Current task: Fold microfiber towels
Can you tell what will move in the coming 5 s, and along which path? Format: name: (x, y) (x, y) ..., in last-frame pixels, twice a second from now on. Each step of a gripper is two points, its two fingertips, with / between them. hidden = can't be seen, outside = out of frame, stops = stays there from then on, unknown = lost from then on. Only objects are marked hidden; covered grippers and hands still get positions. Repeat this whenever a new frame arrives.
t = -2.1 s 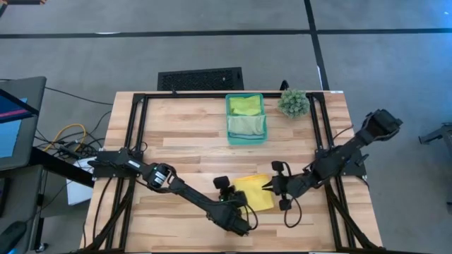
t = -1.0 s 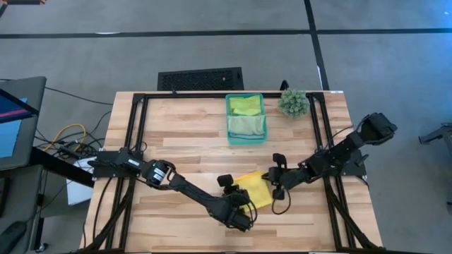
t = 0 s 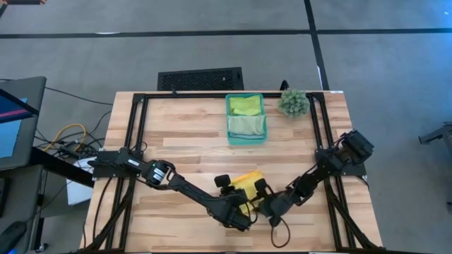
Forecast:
yellow microfiber towel: (249, 193) (251, 199) (254, 206) stops
robot's left gripper: (233, 187)/(233, 187) (231, 184)/(231, 184) (233, 189)/(233, 189) (232, 190)/(232, 190) (229, 187)/(229, 187) (247, 196)/(247, 196) (243, 198)/(243, 198) (241, 196)/(241, 196) (241, 196)/(241, 196) (244, 198)/(244, 198) (239, 200)/(239, 200)
robot's right gripper: (253, 211)/(249, 202) (253, 210)/(253, 208) (262, 219)/(260, 217) (273, 232)/(264, 223) (269, 222)/(265, 219) (269, 224)/(267, 221) (271, 224)/(266, 218) (274, 227)/(268, 221) (269, 223)/(265, 219) (266, 220)/(263, 217) (266, 221)/(266, 220)

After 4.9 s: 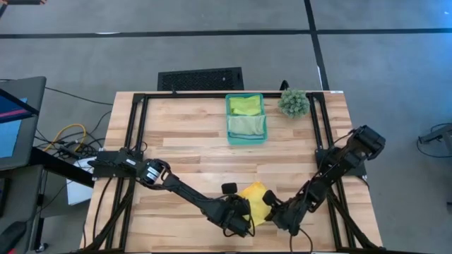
yellow microfiber towel: (255, 205) (257, 209) (259, 213) (261, 216) (261, 217) (262, 218) (262, 219) (257, 217) (255, 218) (258, 215) (258, 215)
robot's left gripper: (238, 200)/(238, 200) (242, 200)/(242, 200) (234, 194)/(234, 194) (248, 205)/(248, 205) (247, 208)/(247, 208) (239, 212)/(239, 212) (242, 211)/(242, 211) (244, 211)/(244, 211) (243, 211)/(243, 211) (249, 215)/(249, 215) (243, 216)/(243, 216)
robot's right gripper: (266, 220)/(266, 219) (265, 219)/(265, 218) (265, 217)/(264, 216) (270, 223)/(269, 223) (262, 214)/(262, 214) (260, 216)/(259, 216) (258, 216)/(258, 216) (252, 208)/(252, 207) (252, 211)/(250, 208) (262, 210)/(258, 205) (268, 213)/(267, 212)

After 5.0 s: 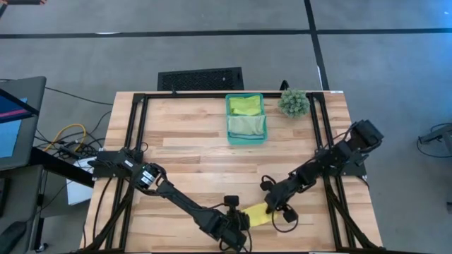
robot's left gripper: (243, 216)/(243, 216) (248, 219)/(248, 219) (242, 215)/(242, 215) (245, 212)/(245, 212) (242, 207)/(242, 207) (240, 205)/(240, 205) (239, 208)/(239, 208) (242, 218)/(242, 218) stops
robot's right gripper: (268, 213)/(267, 212) (269, 215)/(268, 213) (256, 207)/(251, 198) (254, 210)/(250, 200) (258, 214)/(254, 206) (257, 216)/(255, 208) (262, 221)/(259, 215) (277, 222)/(275, 219) (273, 202)/(272, 198) (256, 211)/(252, 201) (258, 216)/(254, 207)

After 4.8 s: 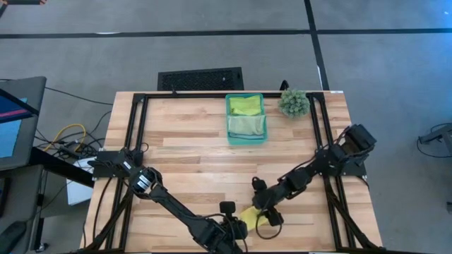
yellow microfiber towel: (251, 217) (253, 208) (255, 199) (251, 171) (244, 130) (244, 126) (246, 127) (247, 127) (248, 130) (249, 135) (249, 136)
robot's left gripper: (241, 221)/(241, 221) (240, 221)/(240, 221) (215, 213)/(215, 213) (216, 210)/(216, 210) stops
robot's right gripper: (258, 217)/(253, 206) (257, 212)/(256, 210) (259, 198)/(258, 197) (252, 156)/(252, 155) (245, 118)/(245, 117) (244, 125)/(244, 124) (245, 128)/(245, 122) (248, 128)/(247, 119) (240, 122)/(240, 121) (241, 132)/(241, 131) (243, 130)/(243, 129)

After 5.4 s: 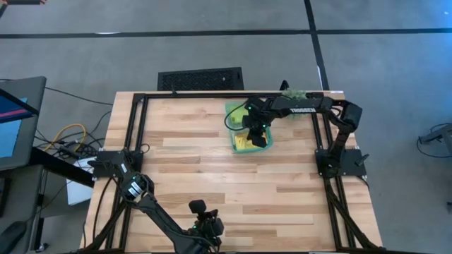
robot's right gripper: (248, 140)/(248, 139) (247, 133)/(247, 133) (240, 145)/(240, 144) (246, 138)/(246, 137) (258, 139)/(258, 139) (256, 135)/(256, 135) (243, 146)/(243, 146) (241, 145)/(241, 144) (238, 134)/(238, 134) (233, 134)/(233, 133) (244, 124)/(244, 123)

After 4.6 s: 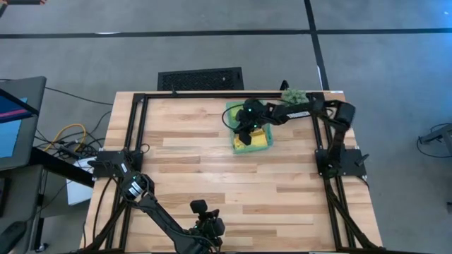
robot's left gripper: (218, 209)/(218, 209) (218, 209)/(218, 209) (219, 208)/(219, 208) (226, 211)/(226, 211) (258, 224)/(258, 224) (270, 211)/(270, 211) (266, 188)/(266, 188) (243, 166)/(243, 166) (203, 152)/(203, 152) (181, 144)/(181, 144) (175, 145)/(175, 145)
robot's right gripper: (233, 133)/(233, 133) (247, 124)/(247, 123) (251, 126)/(251, 125) (269, 158)/(269, 157) (286, 183)/(286, 183) (291, 194)/(291, 193) (277, 172)/(277, 172) (280, 159)/(280, 158) (280, 154)/(280, 153) stops

